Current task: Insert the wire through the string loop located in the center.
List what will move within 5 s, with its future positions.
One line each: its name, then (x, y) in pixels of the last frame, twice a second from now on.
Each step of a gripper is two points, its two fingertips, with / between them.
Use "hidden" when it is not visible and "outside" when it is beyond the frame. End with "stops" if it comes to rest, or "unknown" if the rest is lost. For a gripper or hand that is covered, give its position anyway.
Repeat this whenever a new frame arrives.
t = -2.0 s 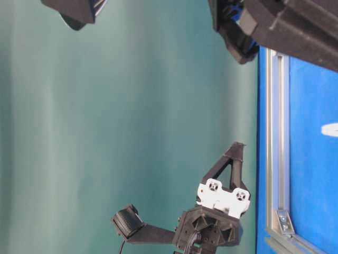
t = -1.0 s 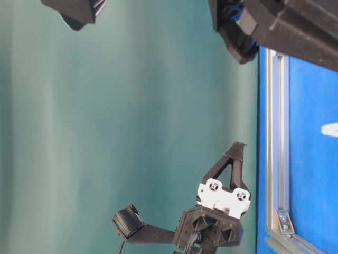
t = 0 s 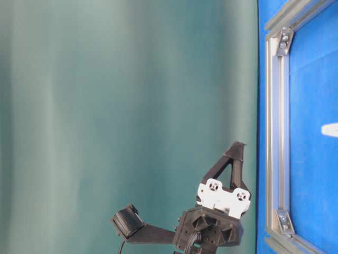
black wire with USB plug: hidden hidden (332, 76) (332, 76) (333, 76) (333, 76) (333, 76) (333, 76) (334, 87) (336, 108) (337, 128)
left gripper: (241, 143)/(237, 142) (242, 142)/(238, 141) (242, 142)/(238, 141) (242, 141)/(238, 140) (241, 140)/(238, 139) (242, 140)/(238, 139) (242, 139)/(238, 139) (242, 139)/(238, 139) (242, 139)/(238, 139) (242, 139)/(238, 139) (251, 140)/(247, 139)
right gripper: outside outside (330, 42)/(335, 41) (330, 42)/(336, 40) (330, 42)/(336, 40) (330, 42)/(336, 40) (330, 42)/(336, 40) (330, 42)/(336, 40) (332, 52)/(337, 50) (337, 68)/(337, 67) (336, 86)/(337, 85)

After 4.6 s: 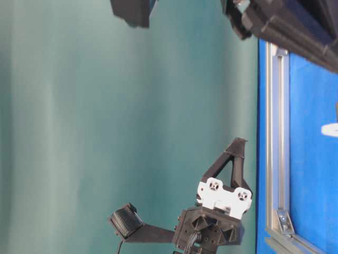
black wire with USB plug: (337, 112) (337, 132) (337, 152) (336, 167) (336, 167) (336, 165) (336, 164) (336, 164) (336, 164) (336, 162) (335, 160)
left gripper: (242, 139)/(238, 139) (253, 141)/(249, 140) (265, 142)/(261, 141) (279, 147)/(274, 145) (303, 163)/(293, 159) (325, 174)/(300, 163) (336, 174)/(309, 161) (337, 169)/(328, 157) (337, 166)/(333, 156) (337, 169)/(334, 164) (337, 173)/(335, 172)
right gripper: (337, 72)/(337, 71) (335, 90)/(337, 89) (333, 108)/(337, 107) (331, 122)/(337, 121) stops

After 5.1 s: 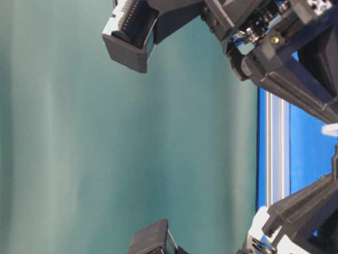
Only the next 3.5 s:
right gripper: (331, 122)/(337, 121) (331, 122)/(337, 111) (331, 122)/(337, 100) (333, 118)/(337, 96) (335, 114)/(337, 92) stops

